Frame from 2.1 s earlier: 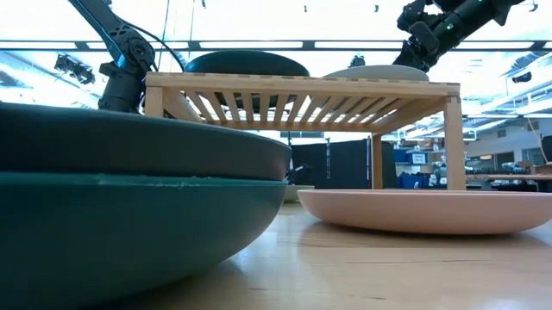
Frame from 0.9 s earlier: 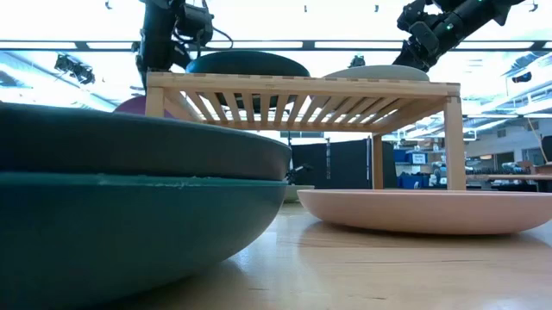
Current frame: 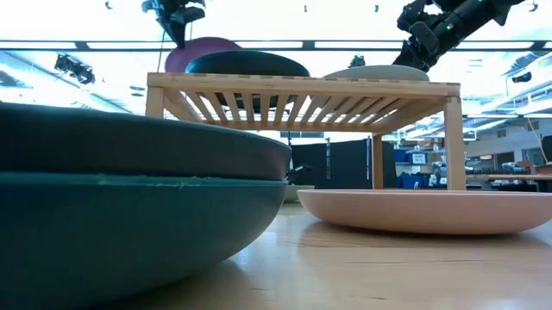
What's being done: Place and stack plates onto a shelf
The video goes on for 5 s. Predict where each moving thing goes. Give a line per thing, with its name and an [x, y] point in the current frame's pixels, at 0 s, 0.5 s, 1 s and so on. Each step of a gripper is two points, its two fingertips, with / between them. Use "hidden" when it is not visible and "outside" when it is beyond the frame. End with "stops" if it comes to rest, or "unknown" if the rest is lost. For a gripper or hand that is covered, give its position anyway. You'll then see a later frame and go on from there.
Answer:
purple plate: [205, 60] [228, 50] [240, 40] [240, 40] [240, 40] [240, 41] [245, 40] [250, 39] [255, 39] [263, 48] [281, 67]
robot's left gripper: [182, 46]/[182, 46] [199, 42]/[199, 42] [208, 36]/[208, 36] [208, 36]/[208, 36] [208, 36]/[208, 36] [208, 36]/[208, 36] [214, 32]/[214, 32] [215, 31]/[215, 31] [214, 31]/[217, 30] stops
robot's right gripper: [381, 79]/[382, 81] [366, 63]/[368, 66] [333, 30]/[335, 35] [309, 24]/[313, 35] [284, 16]/[292, 29] [277, 33]/[290, 40] [278, 36]/[290, 42] [283, 38]/[286, 39] [287, 40]/[288, 40] [293, 48]/[293, 48] [306, 58]/[306, 58]

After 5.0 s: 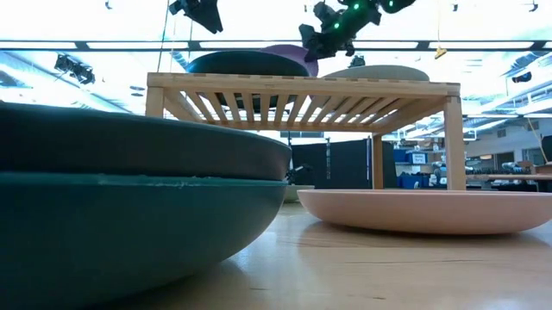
purple plate: [281, 67] [317, 53] [355, 53] [370, 71] stops
robot's left gripper: [216, 31]/[221, 29] [216, 31]/[221, 29] [216, 31]/[221, 29] [216, 31]/[221, 29] [216, 31]/[221, 29] [216, 31]/[221, 29] [214, 30]/[218, 28] [206, 19]/[207, 14] [196, 31]/[196, 25] [192, 46]/[191, 40] [197, 41]/[197, 35]
robot's right gripper: [306, 58]/[306, 58] [333, 51]/[333, 51] [353, 57]/[353, 57] [356, 75]/[356, 76] [354, 85]/[354, 86] [354, 85]/[354, 87] [358, 90]/[358, 95] [370, 80]/[371, 84] [397, 112]/[400, 114] [412, 143]/[416, 144] [415, 165]/[419, 165]

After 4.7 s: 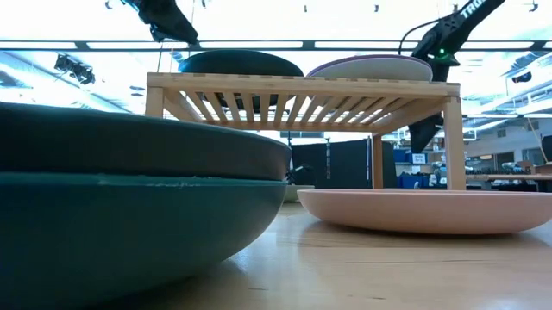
dark gray plate: hidden hidden hidden hidden hidden [438, 188] [431, 184] [424, 179] [412, 168] [378, 136] [344, 104]
robot's right gripper: [412, 153]/[416, 153] [417, 175]/[421, 176] [416, 180]/[419, 180] [424, 189]/[426, 188] [425, 197]/[427, 195] [429, 198]/[429, 198] [430, 198]/[430, 197] [430, 178]/[430, 178] [422, 149]/[422, 148] [405, 119]/[406, 119] [365, 95]/[365, 95]

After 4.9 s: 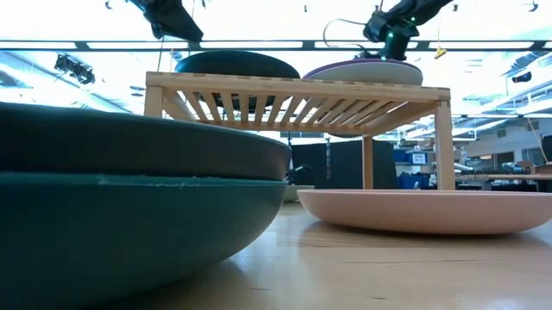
dark gray plate: [352, 110] [313, 80] [273, 49] [258, 31] [254, 30] [249, 28] [244, 27] [244, 27] [247, 26] [250, 24] [248, 32]
robot's left gripper: [201, 39]/[202, 34] [209, 19]/[213, 16] [212, 11]/[216, 7] [216, 22]/[221, 20] [210, 24]/[217, 22] [211, 18]/[217, 17] [211, 18]/[213, 17] stops
robot's right gripper: [375, 101]/[375, 101] [331, 71]/[331, 71] [306, 48]/[306, 48] [294, 31]/[294, 31] [290, 28]/[290, 28] [285, 23]/[285, 23] [284, 22]/[284, 22] [280, 20]/[283, 21] [280, 20]/[288, 23] [293, 12]/[305, 16] [345, 4]/[354, 7]

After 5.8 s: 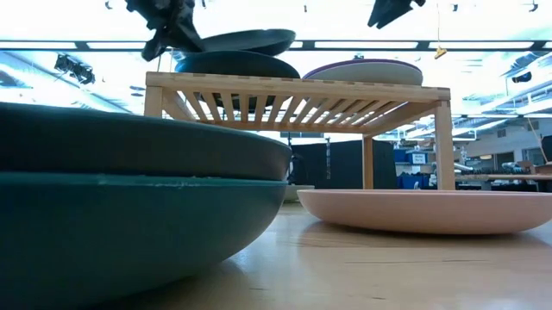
dark gray plate: [245, 46] [236, 52] [227, 59] [229, 64] [233, 68] [235, 68] [235, 68] [235, 68] [235, 68] [235, 67] [236, 64]
robot's left gripper: [205, 54]/[205, 53] [194, 62]/[195, 61] [191, 64]/[192, 63] [190, 66]/[195, 60] [189, 68]/[196, 59] [206, 56]/[212, 48] [227, 73]/[232, 64] [219, 125]/[225, 117] [218, 159]/[224, 152] [225, 165]/[231, 158] [223, 170]/[229, 164]
robot's right gripper: [369, 26]/[377, 28] [361, 40]/[369, 41] [361, 42]/[369, 42] [361, 42]/[369, 42] [361, 42]/[369, 42] [347, 36]/[353, 40] [341, 34]/[345, 39] [332, 16]/[335, 26] [311, 25]/[313, 36] [295, 35]/[296, 47] [296, 30]/[296, 43]

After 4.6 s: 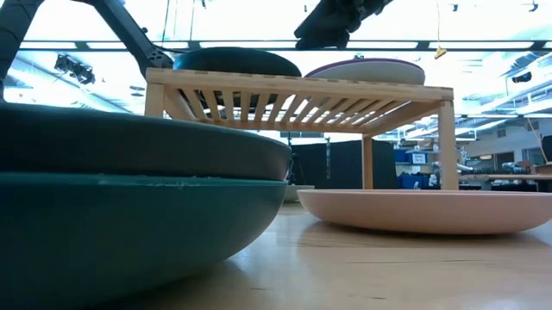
pale green plate: [281, 193] [281, 193] [281, 193] [281, 193] [281, 193] [281, 193] [275, 192] [265, 180] [258, 106] [251, 31] [238, 7]
dark teal plate: [238, 75] [239, 71] [239, 67] [240, 64] stops
robot's left gripper: [225, 166]/[231, 160] [222, 171]/[229, 165] [222, 173]/[229, 167] [224, 173]/[230, 167] [221, 176]/[228, 170] [223, 194]/[230, 189] [225, 193]/[227, 191] [228, 176]/[228, 176] [231, 106]/[231, 106] [224, 32]/[225, 32] [211, 16]/[212, 16]
robot's right gripper: [296, 35]/[297, 47] [296, 30]/[296, 43] [296, 30]/[296, 43] [296, 30]/[296, 43] [296, 30]/[296, 43] [296, 31]/[296, 43] [296, 31]/[296, 44] [303, 4]/[296, 24] outside outside outside/[214, 21]

